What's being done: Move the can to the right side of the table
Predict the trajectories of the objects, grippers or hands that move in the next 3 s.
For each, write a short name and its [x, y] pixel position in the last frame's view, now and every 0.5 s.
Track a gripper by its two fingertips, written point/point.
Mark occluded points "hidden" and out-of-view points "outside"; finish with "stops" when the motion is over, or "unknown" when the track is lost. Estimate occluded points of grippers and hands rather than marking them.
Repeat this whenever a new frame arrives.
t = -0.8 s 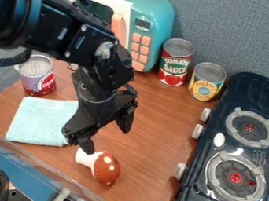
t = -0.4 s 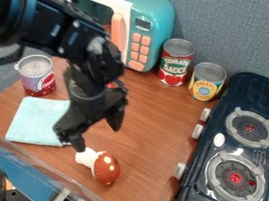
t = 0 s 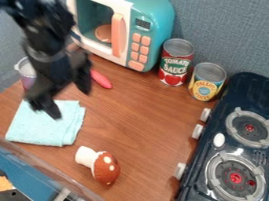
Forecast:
purple and red cherry can: [37, 76] [37, 76] [37, 76] [37, 76] [38, 77] [56, 82] [96, 94]
light blue folded cloth: [45, 122] [45, 122] [45, 122] [45, 122] [45, 122] [46, 125] [48, 128]
black robot gripper: [57, 118]/[87, 94] [29, 90]/[49, 68] [0, 61]/[12, 42] [4, 73]/[16, 55] [15, 84]/[27, 64] [37, 92]/[50, 72] [77, 103]/[88, 81]

